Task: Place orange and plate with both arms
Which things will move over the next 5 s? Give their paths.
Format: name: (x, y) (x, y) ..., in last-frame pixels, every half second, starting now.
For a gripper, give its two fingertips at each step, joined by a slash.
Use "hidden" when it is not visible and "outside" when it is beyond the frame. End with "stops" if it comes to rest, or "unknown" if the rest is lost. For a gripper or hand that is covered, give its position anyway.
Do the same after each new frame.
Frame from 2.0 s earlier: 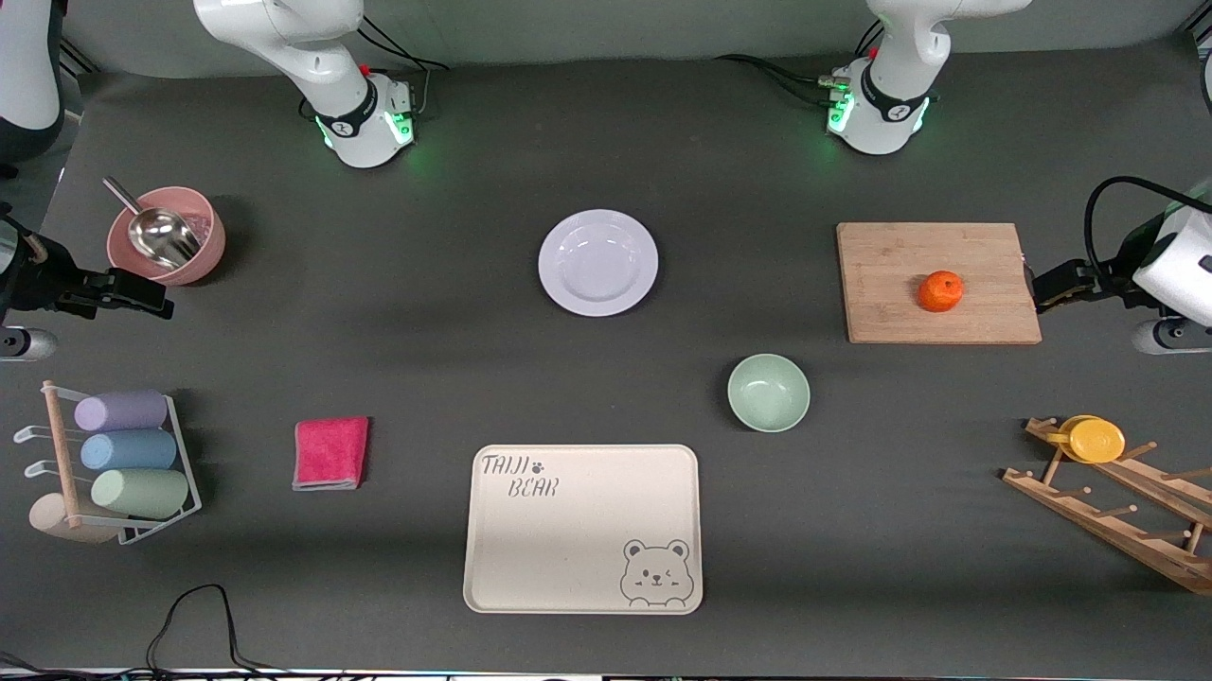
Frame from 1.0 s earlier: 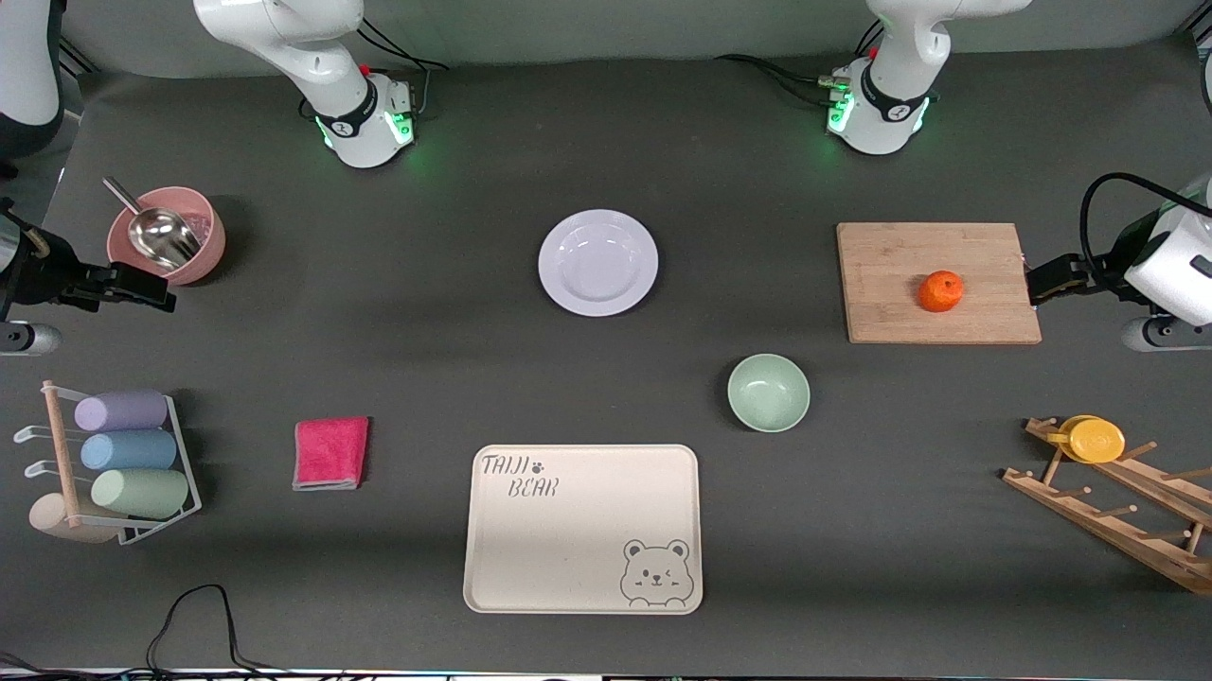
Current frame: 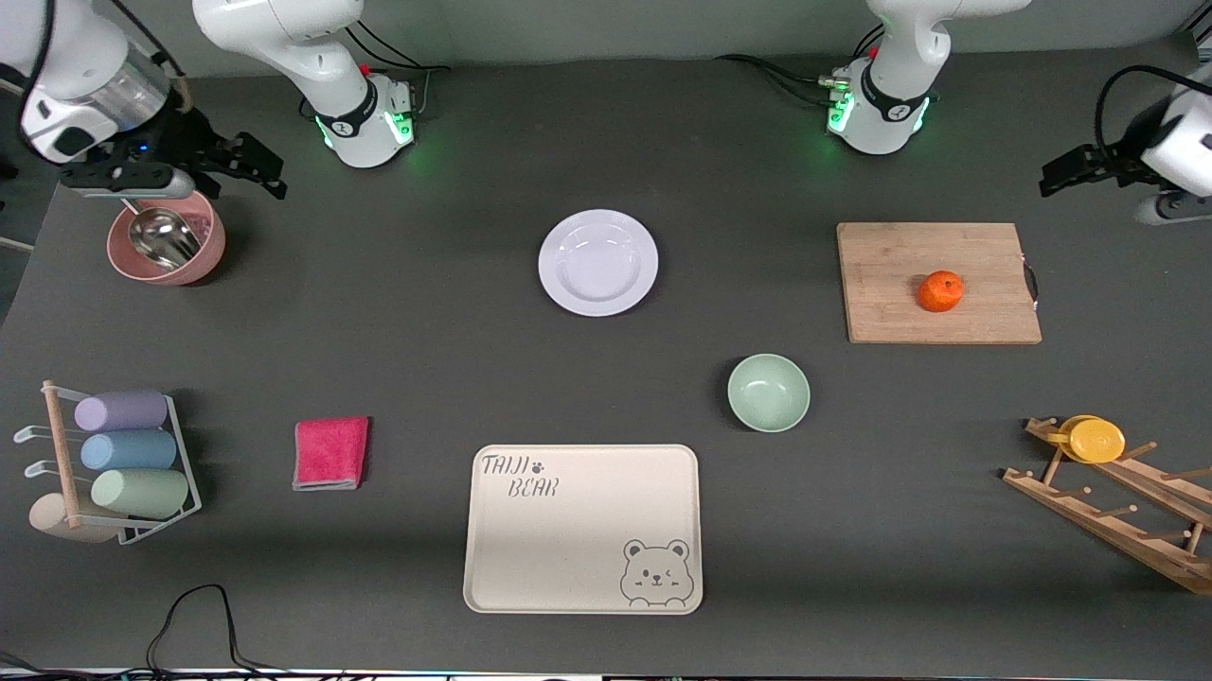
orange: (941, 291) (941, 291) (941, 291) (941, 291) (941, 291) (963, 285) (1020, 244) (1066, 187) (852, 206) hidden hidden
robot's left gripper: (1045, 190)/(1116, 181) (981, 228)/(1041, 222) (932, 275)/(984, 270) (916, 291)/(965, 287) (921, 293)/(957, 290) (930, 293)/(966, 290) (992, 250)/(1036, 247) (1030, 187)/(1086, 185) (820, 206)/(869, 198) (656, 224)/(697, 214) (591, 233)/(625, 222)
robot's right gripper: (219, 194)/(280, 195) (262, 192)/(321, 187) (347, 222)/(391, 206) (410, 248)/(440, 227) (454, 276)/(470, 253) (472, 275)/(480, 255) (469, 273)/(476, 256) (470, 273)/(476, 257) (473, 274)/(478, 261) stops

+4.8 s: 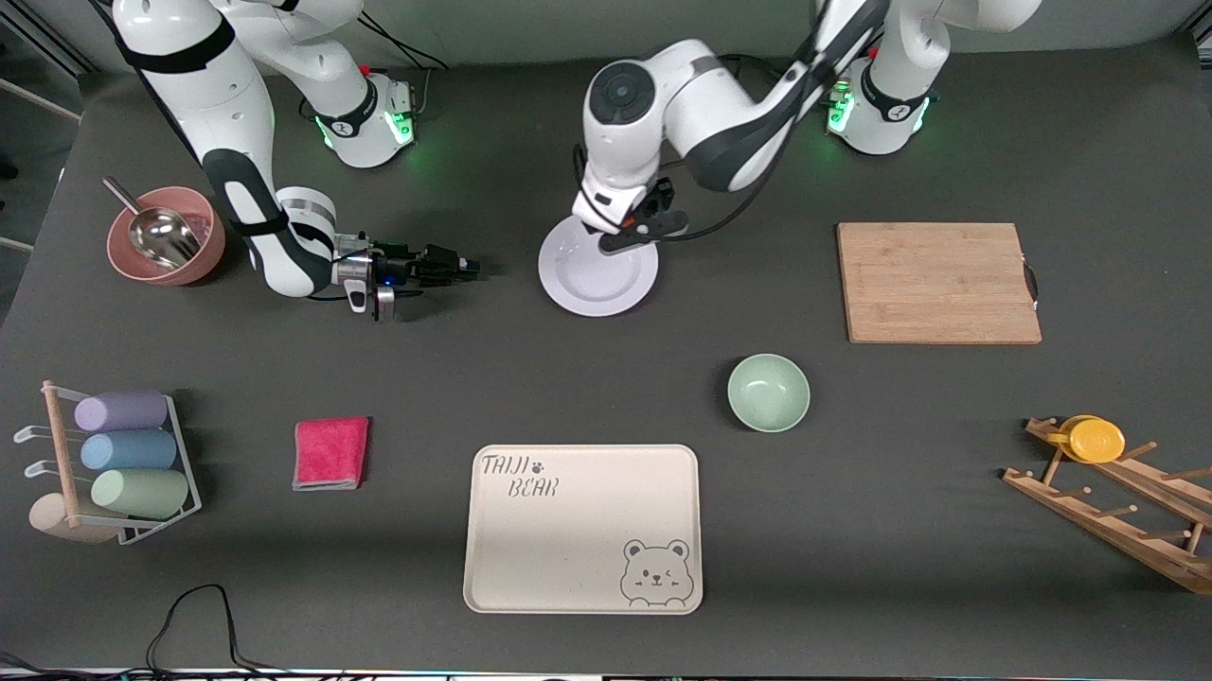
orange: hidden (598, 238) (597, 244) (596, 247) (595, 251) (595, 252) (595, 252) (595, 252) (597, 256) (593, 268) (577, 285)
white plate: (598, 263) (598, 263) (598, 263) (598, 263) (598, 263) (598, 263) (598, 263) (598, 263) (599, 267) (595, 279) (579, 297)
robot's left gripper: (608, 231)/(644, 220) (579, 238)/(612, 228) (577, 247)/(608, 237) (574, 252)/(609, 241) (565, 267)/(610, 253) (644, 301)/(698, 285) (843, 322)/(909, 309) (1012, 305)/(1085, 297) (1041, 281)/(1117, 275) (1040, 269)/(1117, 263) (1035, 264)/(1111, 259)
robot's right gripper: (477, 274)/(479, 267) (477, 274)/(480, 267) (476, 275)/(479, 268) (477, 275)/(479, 268) (481, 280)/(484, 272) (508, 284)/(511, 277) (539, 287)/(542, 280) (549, 287)/(552, 280) (555, 282)/(556, 281) (550, 295)/(550, 294) (521, 298)/(522, 297)

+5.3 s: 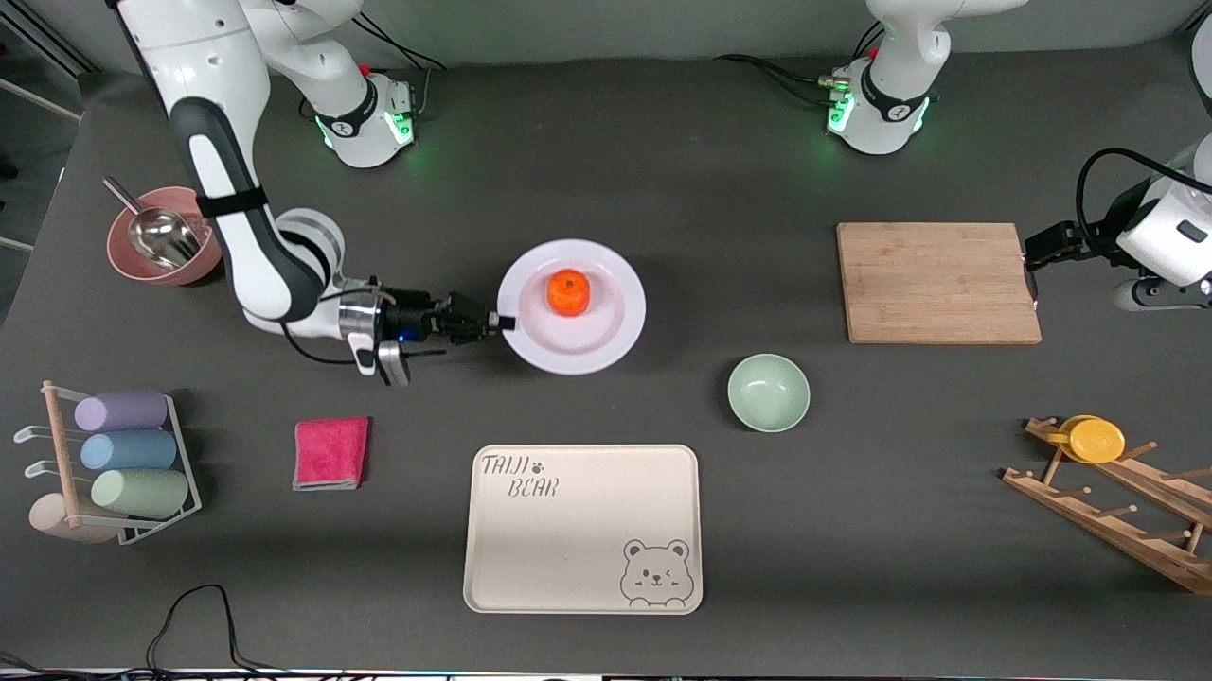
orange: (568, 293) (581, 403) (592, 472) (590, 480) (586, 485) stops
white plate: (570, 306) (583, 418) (594, 489) (591, 496) (588, 500) stops
robot's left gripper: (1033, 264)/(1109, 259) (1027, 260)/(1104, 256) (1014, 257)/(1091, 252) (1010, 256)/(1087, 251) stops
robot's right gripper: (517, 326)/(517, 324) (525, 439)/(525, 438) (535, 507)/(535, 507) (531, 520)/(532, 520) (531, 517)/(532, 517) (527, 516)/(531, 515) (517, 517)/(522, 515) (472, 509)/(481, 507) (363, 455)/(385, 443) (204, 361)/(249, 341) (129, 302)/(195, 288)

